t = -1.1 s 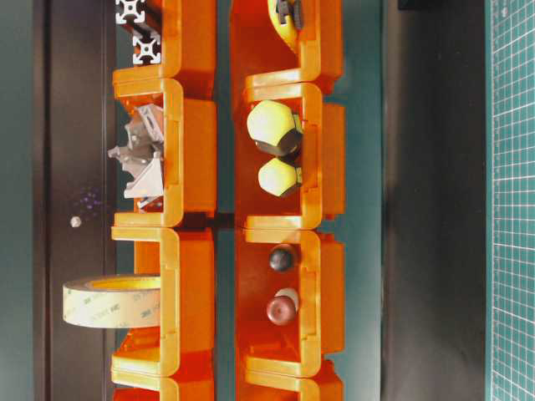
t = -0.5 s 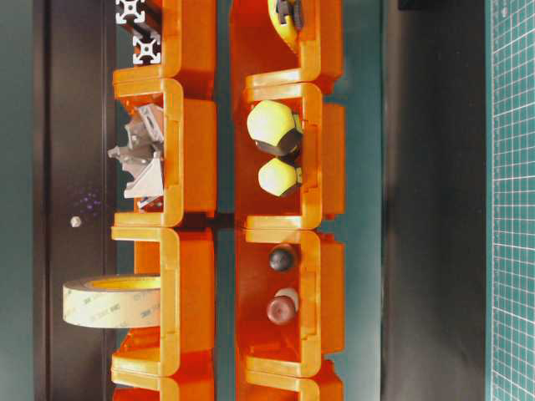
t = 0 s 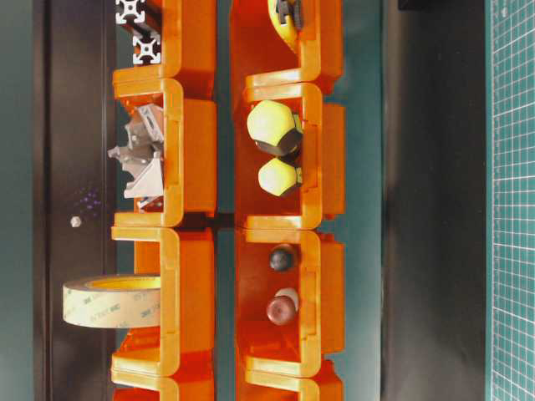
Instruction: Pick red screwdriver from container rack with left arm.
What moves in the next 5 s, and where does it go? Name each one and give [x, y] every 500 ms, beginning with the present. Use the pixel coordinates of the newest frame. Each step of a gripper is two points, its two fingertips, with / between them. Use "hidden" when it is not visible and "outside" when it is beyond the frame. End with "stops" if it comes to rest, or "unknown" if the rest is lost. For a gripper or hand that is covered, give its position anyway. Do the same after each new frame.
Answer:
red and white screwdriver: [283, 307] [283, 307] [283, 307] [283, 307] [283, 307] [283, 307] [283, 305] [261, 300] [162, 308] [58, 357] [273, 278]
black two-finger gripper: outside [112, 376]/[120, 386] [197, 341]/[204, 353] [227, 309]/[248, 318] [235, 298]/[285, 304] [255, 298]/[326, 308] [261, 297]/[319, 304] [244, 296]/[269, 301] [155, 292]/[174, 301] outside outside

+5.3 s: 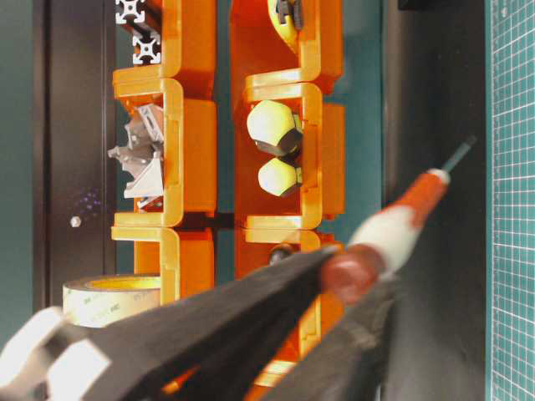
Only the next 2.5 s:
red and white screwdriver: [390, 235] [422, 224] [454, 214] hidden hidden hidden
black two-finger gripper: [336, 249]/[396, 281] [374, 234]/[430, 262] [412, 218]/[465, 244] outside outside outside

